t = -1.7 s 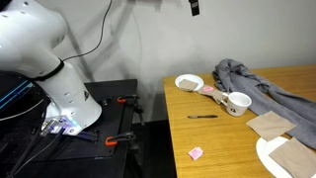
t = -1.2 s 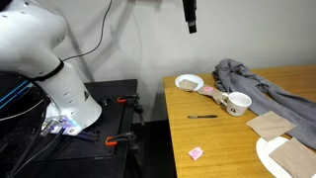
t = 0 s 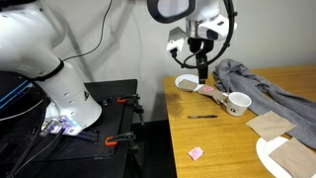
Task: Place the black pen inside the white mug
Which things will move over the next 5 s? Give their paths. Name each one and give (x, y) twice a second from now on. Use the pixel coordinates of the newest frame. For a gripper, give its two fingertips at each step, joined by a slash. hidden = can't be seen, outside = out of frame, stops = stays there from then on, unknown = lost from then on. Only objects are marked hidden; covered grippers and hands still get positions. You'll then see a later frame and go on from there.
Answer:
black pen: (202, 117) (202, 117) (202, 117) (202, 117) (202, 117) (202, 117) (202, 117) (203, 117) (205, 116) (210, 112) (217, 100)
gripper: (203, 83)/(200, 69) (209, 99)/(206, 84) (211, 107)/(207, 93) (206, 113)/(202, 99) (207, 114)/(202, 101) (207, 118)/(201, 104) (212, 122)/(206, 108) (212, 123)/(209, 114) (212, 118)/(211, 116) (218, 115)/(217, 113) (232, 105)/(231, 102)

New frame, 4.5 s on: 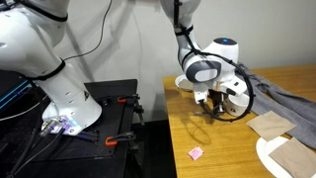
black pen: (210, 113) (217, 100) (224, 88) (231, 76) (232, 73) (231, 73) (227, 76) (224, 78) (225, 77) (227, 72) (230, 67)
gripper: (217, 115)/(216, 113) (231, 106)/(230, 103) (240, 91)/(239, 88) (241, 79)/(239, 76) (245, 75)/(243, 73) (244, 75)/(242, 73) (234, 80)/(232, 77) (232, 80)/(229, 77) (232, 76)/(229, 74) (233, 68)/(229, 67) (235, 61)/(231, 60)

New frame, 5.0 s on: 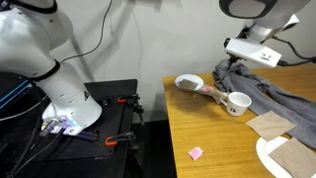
black pen: (230, 67) (232, 64) (235, 62) (238, 60) (238, 69) hidden hidden hidden hidden hidden hidden
gripper: (235, 61)/(231, 60) (234, 62)/(231, 61) (237, 59)/(233, 58) (240, 57)/(236, 57) (241, 56)/(237, 56) (240, 60)/(236, 60) (243, 64)/(239, 64) (246, 69)/(242, 69) (242, 77)/(238, 77) (239, 82)/(236, 82) (242, 87)/(229, 85)

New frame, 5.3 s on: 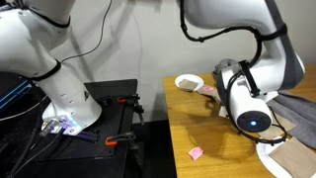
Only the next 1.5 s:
gripper: (248, 87)/(228, 84) (254, 72)/(232, 71) (252, 60)/(228, 57) (249, 47)/(224, 45)

